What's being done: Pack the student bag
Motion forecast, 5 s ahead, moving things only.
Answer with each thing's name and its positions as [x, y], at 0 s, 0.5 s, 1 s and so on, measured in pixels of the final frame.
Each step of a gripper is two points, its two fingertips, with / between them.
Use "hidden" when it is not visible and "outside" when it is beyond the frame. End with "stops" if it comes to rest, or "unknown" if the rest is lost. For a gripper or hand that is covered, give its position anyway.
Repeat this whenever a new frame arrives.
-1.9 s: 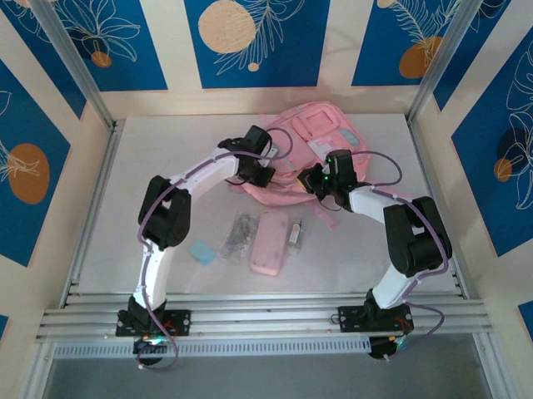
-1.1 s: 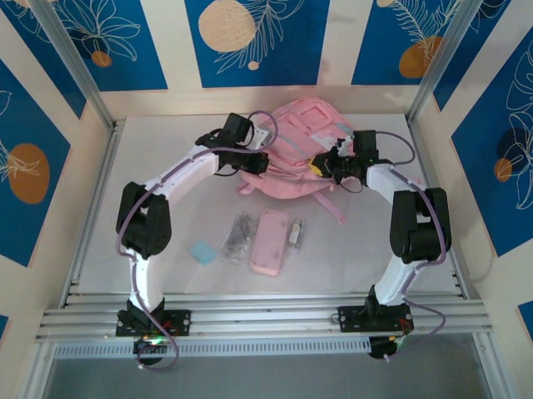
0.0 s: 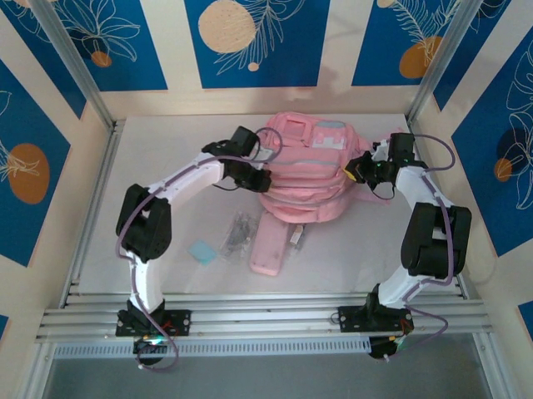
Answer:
pink backpack: [311, 165] [311, 163] [320, 164] [321, 162] [318, 157] [315, 158] [313, 158] [310, 160] stops
robot's left gripper: [268, 188]/[268, 188] [283, 186]/[283, 186] [318, 179]/[318, 179] [319, 180]/[319, 180] [314, 182]/[314, 182] [277, 177]/[278, 177] [257, 155]/[257, 155] [227, 169]/[252, 171] [248, 220]/[274, 230] [258, 238]/[283, 251] [261, 238]/[285, 250]
robot's right gripper: [345, 169]/[346, 170] [348, 148]/[355, 158] [351, 175]/[364, 197] [339, 201]/[345, 226] [336, 195]/[336, 196] [337, 196]/[338, 197] [329, 195]/[330, 197] [308, 189]/[324, 207] [312, 202]/[337, 216] [323, 203]/[350, 216] [328, 206]/[354, 221]

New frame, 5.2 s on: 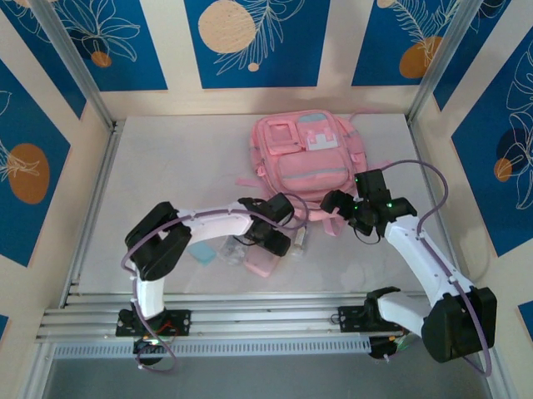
pink pencil case: [270, 245] [279, 232] [292, 217] [324, 200] [360, 190] [359, 193] [362, 193] [349, 186] [327, 173] [298, 159] hidden
robot's left gripper: [262, 238]/[281, 249] [271, 220]/[292, 230] [279, 212]/[300, 222] [279, 177]/[302, 192] [291, 172]/[305, 192] [294, 177]/[307, 199] [301, 184]/[301, 184] [300, 160]/[300, 161] [304, 150]/[305, 150] [305, 145]/[305, 145] [302, 141]/[302, 141]
robot's right gripper: [327, 206]/[353, 221] [301, 200]/[319, 212] [302, 199]/[305, 203] [344, 184]/[346, 189] [382, 181]/[384, 188] [382, 185]/[383, 191] [383, 185]/[385, 192] [384, 182]/[385, 189] [345, 163]/[347, 169] [318, 147]/[319, 154] [305, 135]/[306, 149]

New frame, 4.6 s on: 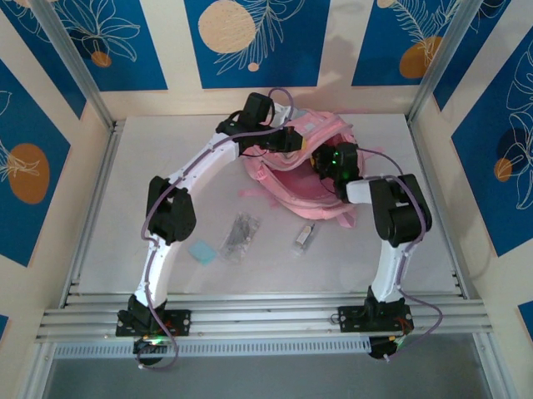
clear plastic packet with dark contents: [238, 237] [238, 237] [238, 237] [238, 237] [238, 237] [238, 237] [238, 237] [242, 235] [246, 233] [260, 217] [271, 206]
robot's left gripper: [304, 145]/[305, 145] [301, 139]/[301, 139] [298, 145]/[298, 145] [258, 175]/[279, 179] [227, 220]/[252, 227] [225, 233]/[249, 245] [231, 234]/[250, 246] [238, 235]/[248, 241] [242, 231]/[248, 234] [254, 212]/[260, 214] [268, 207]/[274, 209]
robot's right gripper: [310, 147]/[311, 153] [306, 133]/[309, 151] [334, 147]/[343, 171] [328, 170]/[346, 189] [307, 186]/[326, 202] [308, 188]/[327, 204] [311, 187]/[329, 205] [312, 186]/[330, 204] [310, 186]/[328, 203] [283, 193]/[298, 203] [276, 195]/[280, 198]

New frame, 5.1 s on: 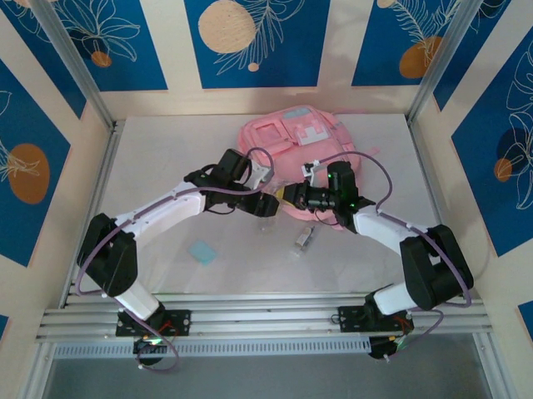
clear plastic packet with dark contents: [272, 205] [314, 192] [356, 192] [365, 193] [365, 194] [352, 188] [337, 182] [324, 176] hidden hidden hidden
robot's left gripper: [266, 206]/[278, 210] [267, 187]/[289, 196] [296, 179]/[314, 198] [301, 175]/[315, 193] [303, 179]/[304, 180] [303, 175]/[303, 175] [306, 157]/[306, 157] [311, 152]/[311, 152] [311, 147]/[311, 147] [310, 146]/[310, 146] [304, 153]/[313, 152]
robot's right gripper: [278, 194]/[278, 195] [323, 184]/[324, 184] [379, 187]/[380, 187] [381, 188]/[381, 189] [381, 190]/[381, 190] [382, 190]/[382, 190] [364, 190]/[364, 190] [335, 158]/[335, 159] [293, 144]/[293, 144] [298, 147]/[302, 157] [327, 172]/[337, 184]

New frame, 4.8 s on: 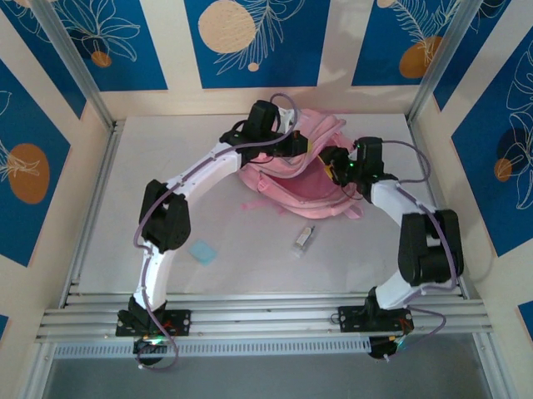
pink backpack: [299, 162] [298, 161] [297, 160] [297, 160] [281, 160] [282, 162] [282, 162] [282, 163] [285, 163] [289, 164] [293, 164]
robot's left gripper: [311, 147]/[311, 147] [273, 155]/[285, 152] [245, 165]/[257, 158] [254, 159]/[255, 159] [246, 175]/[246, 175] [247, 176]/[247, 176] [245, 178]/[246, 178] [244, 178]/[245, 178] [244, 177]/[244, 177] [248, 175]/[249, 175] [247, 169]/[247, 169]
robot's right gripper: [319, 155]/[325, 167] [338, 197]/[351, 210] [335, 205]/[347, 218] [325, 200]/[337, 212] [323, 176]/[336, 185] [274, 197]/[287, 200] [250, 198]/[259, 201] [252, 198]/[257, 200] [259, 202]/[261, 202] [283, 215]/[285, 214] [306, 221]/[308, 220]

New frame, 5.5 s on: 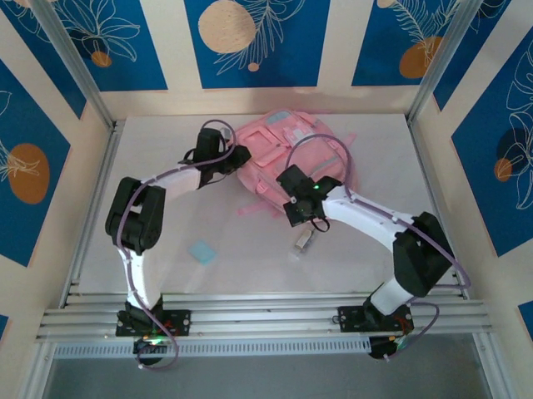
pink backpack: [296, 164] [291, 166] [292, 167] [292, 170] [289, 170] [280, 161] [279, 160] stops
small clear tube with white label: [303, 240] [303, 243] [303, 244] [298, 248] [288, 257] [277, 264] stops
robot's left gripper: [247, 157]/[250, 154] [237, 181]/[251, 165] [269, 188]/[276, 179] [272, 186]/[273, 184] [256, 172]/[261, 167] [223, 176]/[241, 163] [218, 201]/[230, 182] [241, 185]/[241, 185] stops
robot's right gripper: [300, 213]/[301, 213] [283, 214]/[284, 214] [281, 217]/[281, 217] [304, 221]/[305, 221] [313, 210]/[314, 210] [268, 191]/[269, 191] [254, 180]/[255, 180] [260, 197]/[261, 197] [307, 198]/[308, 198] [332, 164]/[332, 164] [326, 161]/[336, 162]

